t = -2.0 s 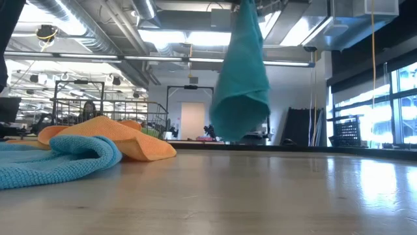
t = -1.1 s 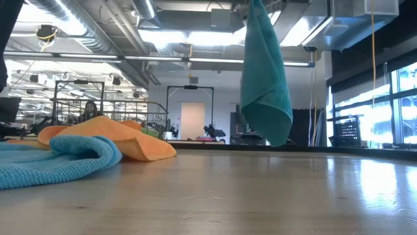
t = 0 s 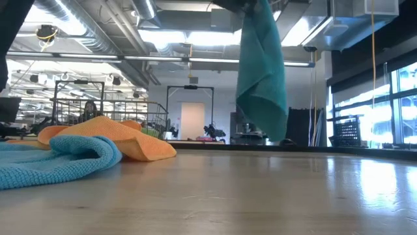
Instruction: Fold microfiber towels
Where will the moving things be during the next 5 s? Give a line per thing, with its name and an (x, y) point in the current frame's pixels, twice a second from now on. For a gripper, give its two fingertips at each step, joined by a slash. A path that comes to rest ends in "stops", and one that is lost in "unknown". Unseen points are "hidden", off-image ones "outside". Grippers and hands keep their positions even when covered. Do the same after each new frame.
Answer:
teal microfiber towel: (261, 79) (253, 78) (248, 74) (239, 72) (236, 71) (224, 66) (239, 76) (265, 76) (296, 80) (276, 81) (267, 84)
robot's left gripper: (240, 12)/(250, 13) (242, 11)/(252, 11) (237, 7)/(247, 7) (228, 22)/(237, 23) (223, 34)/(231, 36) (209, 47)/(215, 51) (217, 48)/(220, 49) (222, 49)/(223, 47) outside outside (261, 15)/(271, 12)

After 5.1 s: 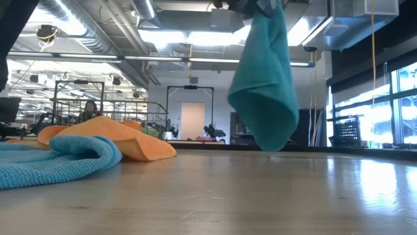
teal microfiber towel: (266, 84) (280, 86) (284, 86) (261, 78) (241, 67) (248, 67) (254, 68) (292, 72) (313, 75) (293, 75) (270, 71)
robot's left gripper: (260, 16)/(270, 13) (231, 27)/(239, 29) outside (259, 14)/(270, 16) (244, 17)/(253, 21) (248, 17)/(257, 21) (246, 28)/(254, 33) (230, 54)/(235, 59) (247, 34)/(254, 35) outside outside

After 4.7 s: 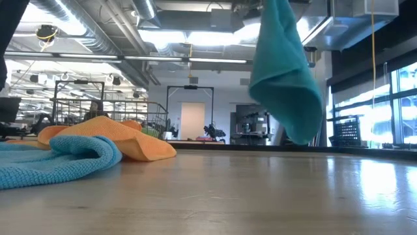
teal microfiber towel: (285, 74) (260, 69) (291, 65) (261, 72) (269, 67) (264, 59) (256, 58) (258, 60) (264, 63) (280, 68) (285, 71)
robot's left gripper: outside (248, 0)/outside (244, 3)/(255, 2) outside (263, 2)/outside (246, 15)/(258, 14) (234, 9)/(246, 9) (228, 16)/(238, 17) (228, 14)/(239, 16) (227, 14)/(237, 17) (235, 17)/(246, 17)

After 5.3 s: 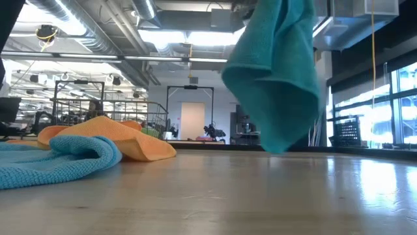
teal microfiber towel: (276, 72) (315, 73) (285, 81) (260, 79) (256, 80) (263, 83) (276, 87) (288, 80) (292, 76) (288, 78) (293, 79)
robot's left gripper: outside outside outside outside (253, 2)/(264, 2) outside outside outside (240, 25)/(251, 24) (235, 36)/(246, 36) (233, 55)/(243, 55)

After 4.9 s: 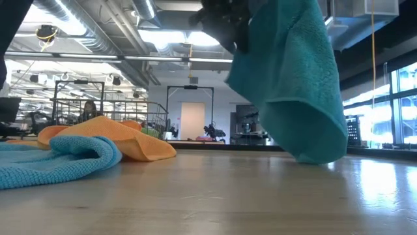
teal microfiber towel: (292, 80) (298, 78) (298, 76) (247, 80) (237, 90) (234, 95) (226, 92) (230, 102) (224, 98) stops
robot's left gripper: (234, 52)/(244, 52) (236, 60)/(238, 60) (228, 55)/(228, 55) (210, 42)/(210, 42) (208, 54)/(208, 54) (192, 47)/(192, 47) (189, 39)/(189, 39) (176, 62)/(176, 62) (179, 50)/(179, 50) stops
robot's right gripper: outside outside outside (295, 8)/(294, 8) (319, 70)/(318, 71) (293, 67)/(292, 66) (275, 40)/(275, 40) (303, 76)/(303, 76) (282, 41)/(281, 41) (275, 47)/(275, 47) (273, 40)/(273, 40)

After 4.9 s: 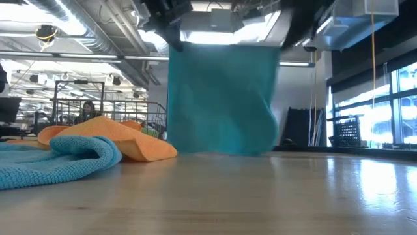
teal microfiber towel: (222, 100) (228, 78) (225, 95) (220, 91) (238, 88) (238, 80) (233, 80) (236, 94) (233, 100) (237, 87) (245, 98)
robot's left gripper: (180, 51)/(180, 51) (179, 51)/(179, 51) (180, 49)/(180, 49) (178, 47)/(178, 47) (193, 46)/(193, 46) (191, 48)/(191, 48) (192, 51)/(192, 51) (190, 50)/(190, 50) (186, 52)/(186, 52) (191, 49)/(191, 49) (195, 45)/(195, 45)
robot's right gripper: (281, 55)/(281, 55) (273, 32)/(273, 32) (277, 43)/(277, 43) (276, 34)/(276, 35) (287, 39)/(287, 39) (287, 52)/(287, 52) (283, 48)/(283, 48) (291, 43)/(291, 43) (292, 57)/(292, 57) (306, 53)/(306, 53) (297, 54)/(297, 54)

